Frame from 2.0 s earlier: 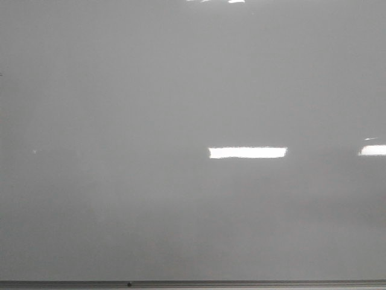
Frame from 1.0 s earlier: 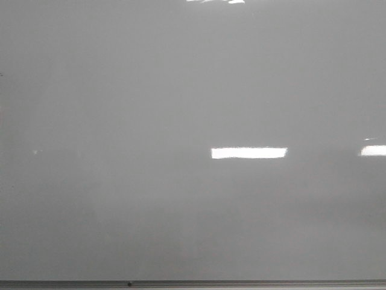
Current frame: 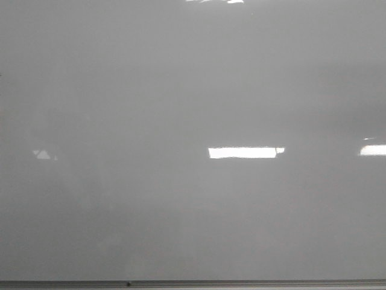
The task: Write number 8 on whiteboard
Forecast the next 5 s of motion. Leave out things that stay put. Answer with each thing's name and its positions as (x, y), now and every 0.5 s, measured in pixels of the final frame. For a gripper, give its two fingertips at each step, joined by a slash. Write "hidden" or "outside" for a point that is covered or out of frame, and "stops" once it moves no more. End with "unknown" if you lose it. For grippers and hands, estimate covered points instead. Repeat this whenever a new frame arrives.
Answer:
black marker with taped red magnet: hidden hidden hidden hidden hidden hidden (72, 30) (78, 28) (84, 24) (96, 28) (162, 51)
robot's left gripper: outside outside outside outside/(25, 132) (3, 143)/(20, 141) outside/(4, 125) (57, 82)/(56, 84) (101, 50)/(94, 52) (101, 50)/(94, 52) (104, 48)/(96, 50) (83, 29)/(72, 29)
robot's right gripper: outside outside outside outside outside outside outside outside outside outside (167, 21)/(178, 26)

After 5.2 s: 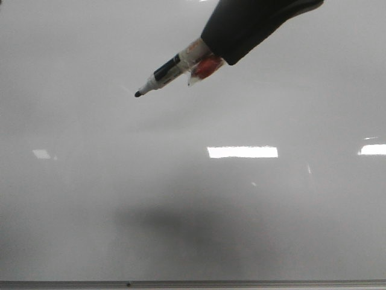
black marker with taped red magnet: (189, 60) (186, 52) (185, 111) (184, 171) (179, 184) (170, 123) (165, 70) (101, 41) (51, 23) (42, 19) hidden
robot's left gripper: outside outside outside outside outside outside outside outside (58, 17)/(45, 37) (59, 18)/(55, 25) (25, 29)/(27, 32)
robot's right gripper: (203, 41)/(214, 42) (193, 40)/(205, 40) (173, 90)/(185, 89) (211, 157)/(222, 155) (164, 196)/(176, 192) (189, 104)/(201, 104) (175, 69)/(186, 70) (109, 18)/(117, 12) outside outside outside

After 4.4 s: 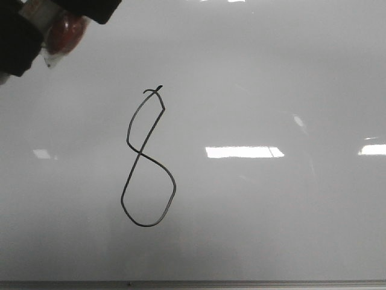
black marker with taped red magnet: (42, 19) hidden hidden hidden hidden hidden hidden (0, 111) stops
robot's left gripper: (59, 17)/(54, 25) (33, 35)/(34, 39) outside outside (6, 122)/(14, 121) (11, 118)/(19, 117) (4, 121)/(30, 118) outside/(14, 85) outside outside outside

